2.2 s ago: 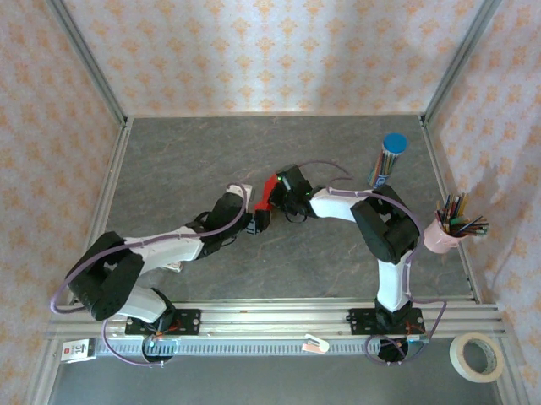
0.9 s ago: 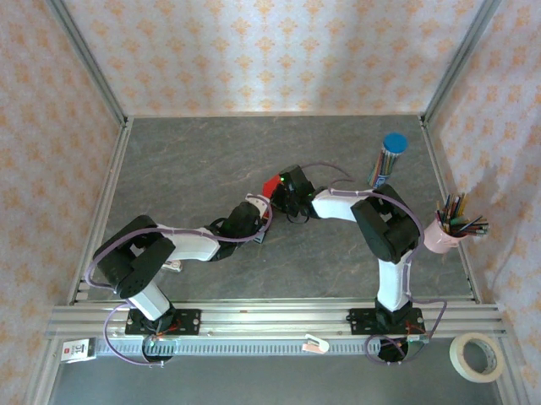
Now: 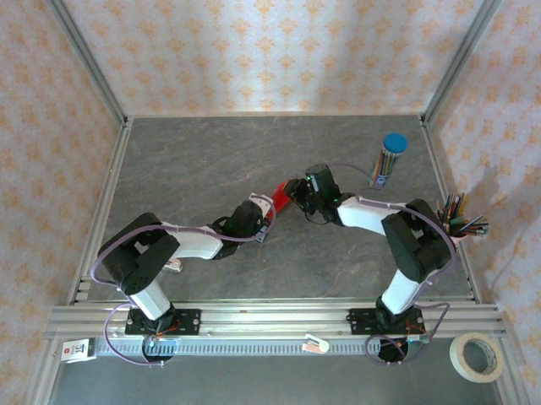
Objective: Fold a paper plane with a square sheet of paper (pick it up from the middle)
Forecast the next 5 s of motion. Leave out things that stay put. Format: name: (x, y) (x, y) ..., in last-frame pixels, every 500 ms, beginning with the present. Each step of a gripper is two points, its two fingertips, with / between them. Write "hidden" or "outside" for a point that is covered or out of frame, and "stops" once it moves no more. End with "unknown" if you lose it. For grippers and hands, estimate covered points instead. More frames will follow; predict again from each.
red folded paper: (278, 201) (283, 202) (287, 202) stops
robot's left gripper: (264, 217)/(264, 217) (268, 222)/(268, 222) (277, 219)/(277, 219) (282, 225)/(282, 225) (282, 221)/(282, 221) (282, 223)/(282, 223) (282, 221)/(282, 221) (281, 221)/(282, 221) (274, 216)/(280, 215) (273, 219)/(282, 219) (273, 220)/(279, 220)
robot's right gripper: (286, 190)/(293, 196) (300, 195)/(307, 202) (302, 196)/(313, 205) (298, 198)/(314, 204) (296, 201)/(312, 206) (291, 203)/(311, 207) stops

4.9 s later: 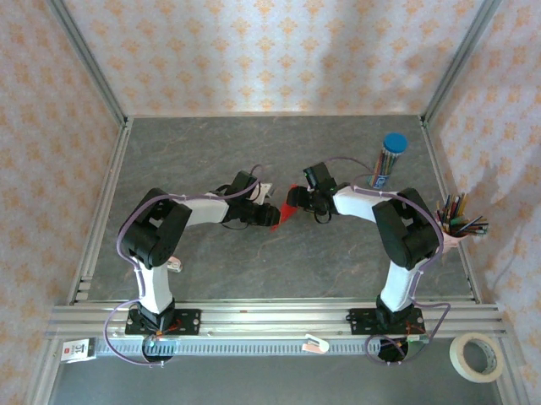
robot's left gripper: (273, 220)/(279, 220) (274, 220)/(278, 220) (274, 220)/(277, 220) (274, 220)/(277, 220) (273, 220)/(277, 220) (273, 220)/(277, 220) (274, 220)/(277, 220) (274, 220)/(276, 220) (273, 219)/(276, 220) (274, 205)/(279, 206) (287, 216)/(287, 216)
robot's right gripper: (291, 203)/(308, 207) (292, 204)/(308, 207) (293, 204)/(309, 207) (294, 200)/(309, 204) (282, 199)/(288, 201) (284, 197)/(291, 198) (288, 198)/(294, 200) stops

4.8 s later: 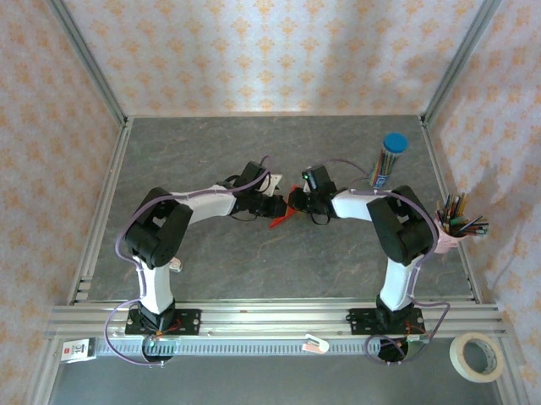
red folded paper: (290, 203) (288, 204) (288, 204) (288, 204) (287, 204) (287, 205) (281, 209) (274, 215) stops
robot's left gripper: (285, 211)/(286, 212) (288, 214)/(289, 214) (288, 216)/(288, 216) (285, 220)/(285, 220) (279, 227)/(279, 227) (275, 233)/(275, 233) (266, 234)/(266, 234) (271, 229)/(271, 229) (270, 231)/(270, 231) (272, 228)/(272, 228) (274, 215)/(274, 215)
robot's right gripper: (290, 202)/(295, 203) (291, 203)/(293, 204) (291, 203)/(293, 204) (290, 203)/(292, 203) (290, 203)/(292, 203) (290, 203)/(291, 203) (286, 204)/(288, 205) (275, 212)/(277, 213) (281, 198)/(283, 199) stops

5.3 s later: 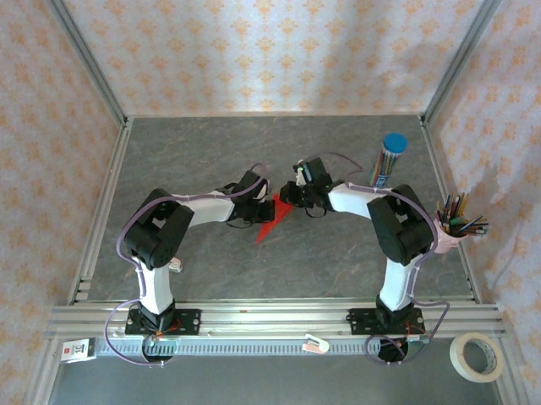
robot's left gripper: (272, 216)/(272, 216) (272, 216)/(272, 216) (272, 217)/(273, 217) (272, 222)/(272, 222) (273, 219)/(274, 219) (273, 219)/(274, 219) (273, 219)/(273, 219) (271, 203)/(278, 202) (224, 199)/(247, 192) (216, 209)/(241, 202) (214, 209)/(239, 202)
robot's right gripper: (281, 197)/(283, 198) (278, 206)/(279, 206) (280, 210)/(280, 210) (280, 209)/(281, 209) (289, 200)/(290, 201) (295, 195)/(296, 196) (309, 187)/(310, 187) (302, 177)/(307, 179) (277, 197)/(300, 203) (272, 201)/(297, 206) (284, 203)/(302, 208)

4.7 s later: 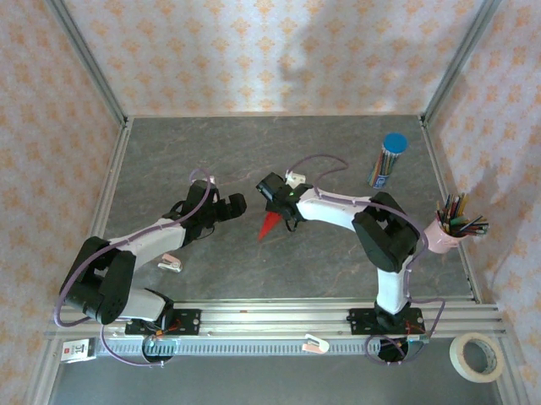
red folded paper: (278, 210) (278, 210) (278, 210) (278, 210) (278, 210) (280, 209) (252, 202) (257, 215) (261, 218) stops
robot's left gripper: (216, 208)/(241, 201) (214, 211)/(239, 203) (214, 211)/(239, 204) (214, 211)/(239, 204) (216, 210)/(241, 203) (213, 205)/(237, 197) (201, 198)/(220, 185) (210, 207)/(226, 195) (235, 221)/(248, 214) (248, 217)/(256, 213) (249, 210)/(249, 210)
robot's right gripper: (277, 203)/(299, 208) (284, 206)/(300, 211) (272, 202)/(294, 208) (280, 210)/(298, 216) (285, 212)/(296, 216) (291, 205)/(291, 205) (261, 190)/(261, 190) (269, 209)/(269, 209) (274, 211)/(274, 211) (275, 212)/(275, 212) (279, 212)/(279, 212)

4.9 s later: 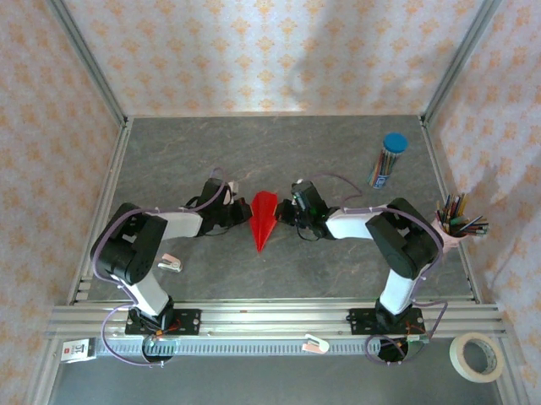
robot's left gripper: (252, 213)/(252, 213) (243, 209)/(243, 209) (239, 214)/(244, 212) (252, 218)/(259, 216) (251, 226)/(261, 224) (249, 219)/(260, 217) (251, 228)/(263, 227) (251, 228)/(264, 227) (249, 223)/(266, 221) (252, 228)/(267, 227) (257, 229)/(272, 228)

